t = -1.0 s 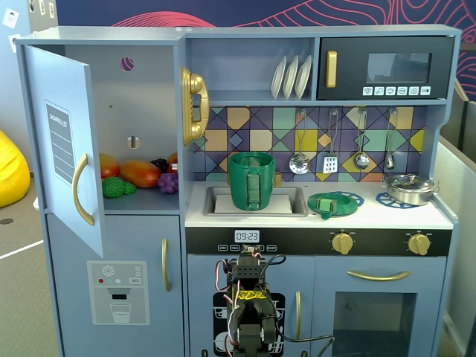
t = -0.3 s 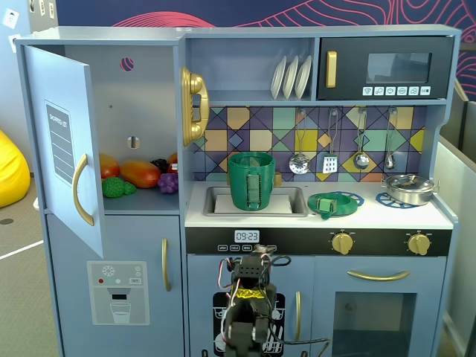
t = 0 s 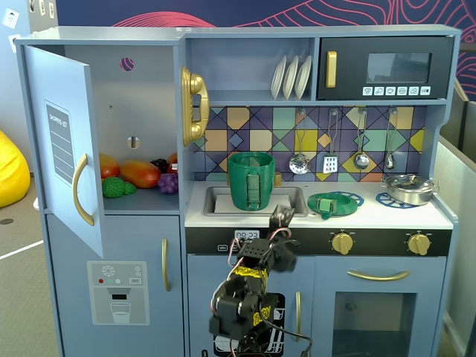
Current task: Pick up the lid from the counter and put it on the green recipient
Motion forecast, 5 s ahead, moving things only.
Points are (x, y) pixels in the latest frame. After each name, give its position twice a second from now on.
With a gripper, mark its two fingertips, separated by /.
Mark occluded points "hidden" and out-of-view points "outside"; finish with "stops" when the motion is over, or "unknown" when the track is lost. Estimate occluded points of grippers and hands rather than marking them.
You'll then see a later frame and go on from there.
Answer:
green lid: (332, 205) (332, 205) (332, 205) (332, 205) (333, 205) (331, 197) (314, 165) (274, 150) (255, 150) (250, 154) (251, 158)
black robot gripper: (283, 242)/(290, 243) (304, 223)/(319, 224) (313, 208)/(333, 208) (317, 202)/(337, 203) (321, 203)/(339, 205) (320, 197)/(334, 198) (303, 165)/(317, 167) (266, 152)/(280, 152) (249, 152)/(262, 152) (246, 155)/(259, 155) (246, 158)/(261, 158)

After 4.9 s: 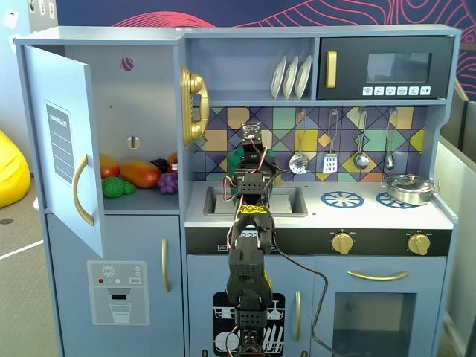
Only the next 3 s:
black robot gripper: (246, 158)/(260, 158) (245, 158)/(265, 158) (244, 146)/(268, 145) (246, 197)/(263, 196) (248, 248)/(257, 248) (250, 259)/(256, 259) (251, 260)/(257, 260)

